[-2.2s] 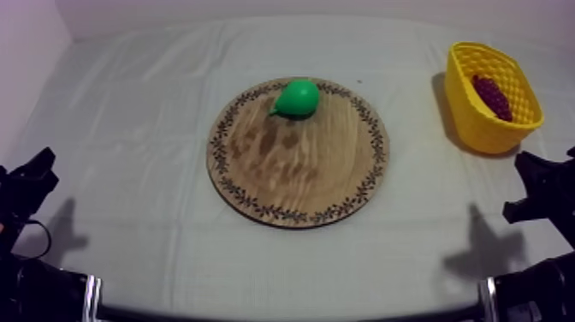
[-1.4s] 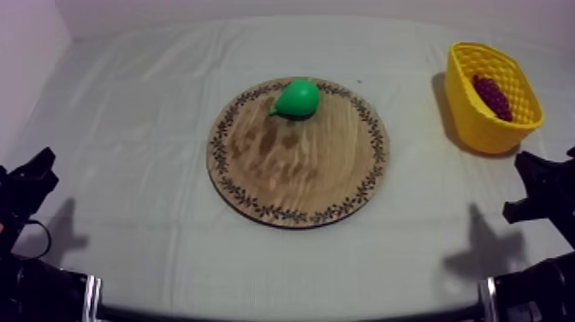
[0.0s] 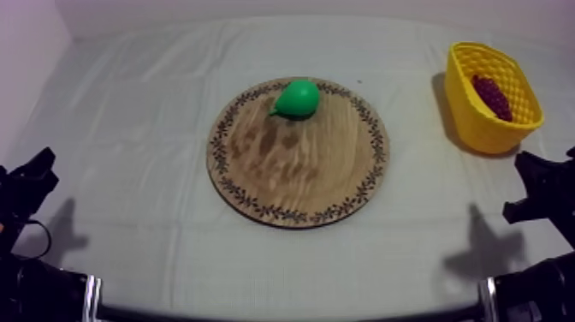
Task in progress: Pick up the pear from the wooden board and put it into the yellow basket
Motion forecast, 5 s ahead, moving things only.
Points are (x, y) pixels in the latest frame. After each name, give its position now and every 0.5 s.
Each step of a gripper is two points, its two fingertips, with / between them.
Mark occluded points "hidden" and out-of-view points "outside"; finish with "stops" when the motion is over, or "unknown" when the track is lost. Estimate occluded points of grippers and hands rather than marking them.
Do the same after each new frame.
robot's right gripper: (523, 161)/(523, 160) (524, 153)/(524, 153) (536, 102)/(537, 102) (515, 27)/(516, 27) outside outside (344, 4)/(344, 3) (314, 28)/(315, 28) (321, 44)/(322, 40) (322, 63)/(330, 27) (313, 93)/(321, 48)

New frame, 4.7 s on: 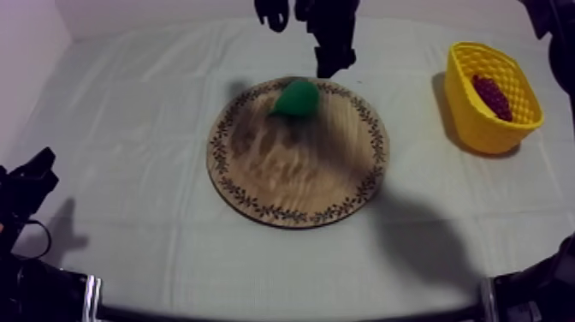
green toy pear: (297, 98) (297, 98) (297, 98) (297, 97) (297, 87) (306, 50) (358, 2) (447, 0) (490, 26) (508, 65) (496, 99)
robot's right gripper: (318, 72)/(327, 29) (309, 99)/(316, 55) (308, 108)/(314, 66) (301, 112)/(306, 73) (299, 107)/(304, 78) (314, 62)/(321, 32) (369, 10)/outside outside (488, 16)/(519, 12) (498, 67)/(530, 68) (484, 91)/(522, 93)

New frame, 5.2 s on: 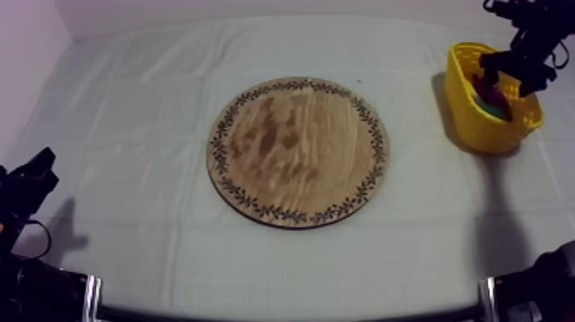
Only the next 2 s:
robot's right gripper: (482, 89)/(523, 90) (500, 66)/(539, 65) (525, 75)/(550, 73) (533, 113)/(540, 112) (522, 155)/(523, 154)

